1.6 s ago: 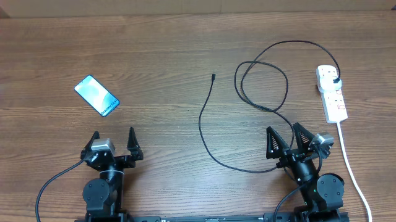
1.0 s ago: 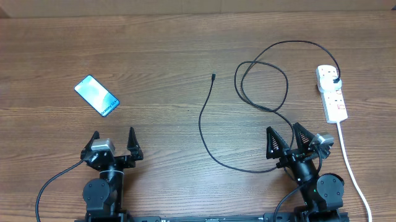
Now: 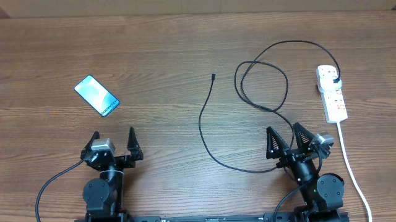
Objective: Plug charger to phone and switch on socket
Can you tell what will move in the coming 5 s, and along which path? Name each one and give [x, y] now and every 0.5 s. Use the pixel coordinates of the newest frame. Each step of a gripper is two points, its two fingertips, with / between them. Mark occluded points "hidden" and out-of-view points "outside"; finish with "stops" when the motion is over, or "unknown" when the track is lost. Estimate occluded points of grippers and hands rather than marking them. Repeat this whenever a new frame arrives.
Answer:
robot's left gripper: [99, 132]/[132, 128] [104, 129]/[137, 128] [85, 90]/[121, 86] [98, 92]/[128, 84] [85, 100]/[111, 84] [91, 100]/[113, 83] [89, 103]/[111, 86] [90, 103]/[111, 86] [93, 101]/[111, 87] stops

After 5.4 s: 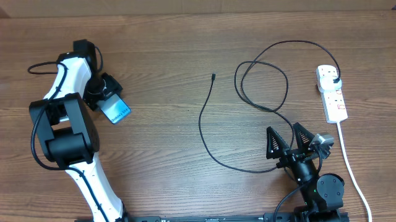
blue-screen smartphone: [110, 102] [156, 99] [189, 107] [185, 111] [180, 114] [173, 113] [173, 113] [175, 109] stops
robot's left gripper: [102, 108]/[118, 95] [146, 100]/[164, 92] [179, 108]/[199, 101] [179, 117]/[198, 107] [174, 121]/[192, 110] [168, 121]/[186, 108] [168, 121]/[186, 108] [169, 114]/[187, 102] stops
robot's right gripper: [270, 129]/[294, 125] [270, 129]/[294, 125] [270, 129]/[294, 125] [270, 129]/[294, 125] [270, 129]/[294, 125] [270, 129]/[294, 125] [270, 129]/[294, 125] [270, 129]/[294, 125] [261, 136]/[270, 134] [255, 144]/[259, 140] [231, 142]/[242, 143]

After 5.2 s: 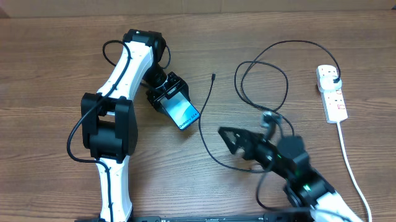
blue-screen smartphone: [177, 108] [177, 107] [177, 105] [177, 105] [178, 106] [187, 103] [196, 92] [195, 85] [194, 78] [195, 70] [195, 65]
robot's left gripper: [171, 114]/[188, 100] [172, 113]/[188, 99] [175, 112]/[190, 97] [175, 112]/[190, 97] [175, 112]/[190, 97] [172, 115]/[193, 97] [152, 98]/[181, 85] [171, 105]/[195, 96] [186, 82]/[203, 68] [189, 72]/[199, 51] [193, 64]/[199, 41]
robot's right gripper: [218, 128]/[232, 130] [179, 111]/[199, 116] [180, 109]/[190, 114] [183, 109]/[189, 112] [185, 110]/[188, 111] [187, 112]/[187, 112] [208, 91]/[208, 91] [203, 87]/[203, 87] [200, 82]/[200, 82] [202, 77]/[202, 77] [201, 72]/[201, 72]

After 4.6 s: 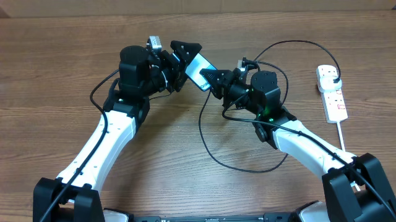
blue-screen smartphone: [196, 68] [195, 65] [192, 66] [189, 65] [189, 68] [188, 73] [186, 65] [185, 63] [166, 67] [166, 74] [168, 81]
robot's left gripper: [191, 68]/[200, 47] [193, 63]/[199, 40] [195, 63]/[203, 42] [196, 62]/[200, 51] [196, 67]/[197, 64] [195, 74]/[195, 71] [194, 62]/[195, 60] [194, 61]/[195, 59] [171, 63]/[172, 63] [172, 73]/[172, 72] [174, 79]/[174, 78]
robot's right gripper: [202, 74]/[202, 74] [200, 72]/[200, 72] [196, 73]/[196, 73] [197, 71]/[197, 71] [197, 76]/[197, 76] [195, 83]/[195, 83] [193, 74]/[193, 74] [192, 73]/[193, 77] [204, 83]/[218, 98] [215, 100]/[237, 105] [218, 102]/[241, 106]

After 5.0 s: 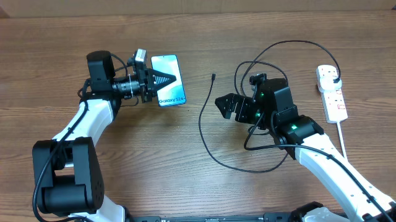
blue-screen smartphone: [168, 81] [167, 79] [167, 85] [167, 84] [166, 83] [166, 82] [166, 82] [172, 81] [179, 80] [184, 79] [185, 79]
black charger cable: [260, 105] [260, 105] [260, 105] [260, 105] [260, 105] [260, 105] [260, 105] [263, 109] [266, 114] [267, 116] [265, 113]
robot's left gripper: [174, 79]/[174, 78] [174, 78]/[174, 77] [173, 84]/[173, 83] [172, 81]/[172, 81] [172, 81]/[172, 80] [172, 80]/[172, 80] [172, 80]/[172, 80] [174, 80]/[174, 80] [189, 81]/[189, 81] [191, 78]/[191, 78] [193, 78]/[193, 77]
robot's right gripper: [218, 102]/[241, 106] [210, 99]/[234, 100] [213, 95]/[233, 96] [208, 80]/[224, 81] [209, 81]/[220, 82] [205, 80]/[215, 80] [213, 81]/[213, 81] [225, 87]/[225, 87] [219, 129]/[219, 129] [214, 121]/[214, 121] [202, 115]/[202, 115]

